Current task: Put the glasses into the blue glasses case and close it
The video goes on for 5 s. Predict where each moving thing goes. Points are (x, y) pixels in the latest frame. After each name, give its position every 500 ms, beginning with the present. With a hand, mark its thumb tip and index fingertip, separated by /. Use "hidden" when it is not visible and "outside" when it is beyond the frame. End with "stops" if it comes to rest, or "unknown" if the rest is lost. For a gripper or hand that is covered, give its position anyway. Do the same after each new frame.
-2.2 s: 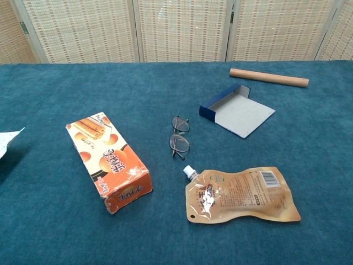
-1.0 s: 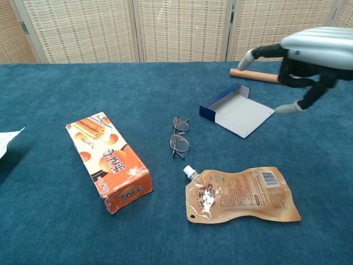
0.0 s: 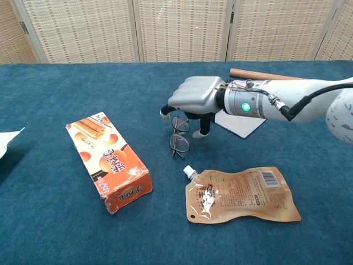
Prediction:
wire-framed glasses: (179, 136) (179, 137) (185, 132) (219, 120) (242, 111) (239, 111) (237, 112) (231, 110) (228, 109) (225, 113) (225, 114)
blue glasses case: (236, 110) (236, 110) (236, 110) (236, 110) (236, 110) (236, 110) (236, 110) (236, 110) (236, 111) (231, 114) (230, 114)
silver robot hand: (194, 135)/(168, 120) (188, 141)/(171, 132) (192, 134)/(186, 128) (223, 119)/(221, 115) (246, 109)/(240, 105) (247, 108)/(227, 91) (246, 111)/(215, 80) (237, 109)/(206, 80) (231, 109)/(201, 76) (227, 113)/(191, 77) (205, 121)/(168, 84)

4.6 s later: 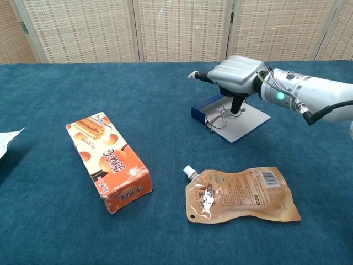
wire-framed glasses: (225, 114) (225, 114) (224, 112) (227, 109) (228, 108) (225, 107) (222, 105) stops
silver robot hand: (227, 114)/(189, 78) (199, 123)/(163, 86) (207, 123)/(172, 91) (219, 117)/(184, 81) (235, 117)/(201, 81) (225, 113)/(193, 81) (216, 110)/(184, 77) (237, 116)/(208, 81) (257, 125)/(234, 91) (249, 131)/(229, 100) (238, 139)/(215, 105)

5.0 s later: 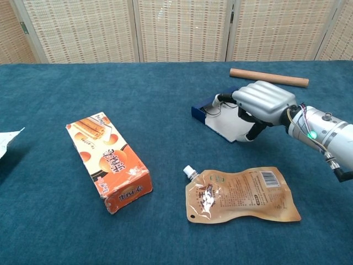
wire-framed glasses: (222, 104) (221, 104) (221, 103) (220, 100) (220, 100) (220, 100) (221, 101) (229, 108) (236, 117) (227, 114) hidden
blue glasses case: (230, 114) (230, 113) (228, 112) (225, 108) (223, 105) (222, 105) (224, 105) (233, 111) (240, 119) (229, 116) (221, 112)
silver robot hand: (238, 139)/(215, 105) (236, 141)/(213, 110) (233, 141)/(211, 109) (227, 132)/(207, 103) (225, 116)/(211, 96) (230, 110)/(223, 97) (238, 112)/(237, 105) (252, 122)/(252, 117) (258, 127)/(259, 122) (244, 114)/(245, 109) (227, 104)/(217, 93)

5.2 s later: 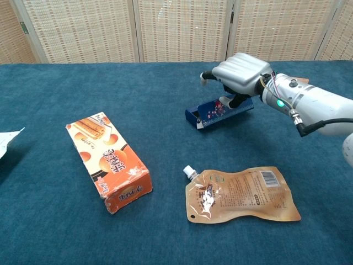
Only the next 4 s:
silver robot hand: (221, 99)/(204, 84) (217, 100)/(197, 83) (216, 98)/(195, 76) (225, 102)/(201, 73) (237, 118)/(211, 90) (230, 116)/(213, 98) (233, 116)/(218, 98) (255, 104)/(228, 66) (341, 89)/(324, 41)

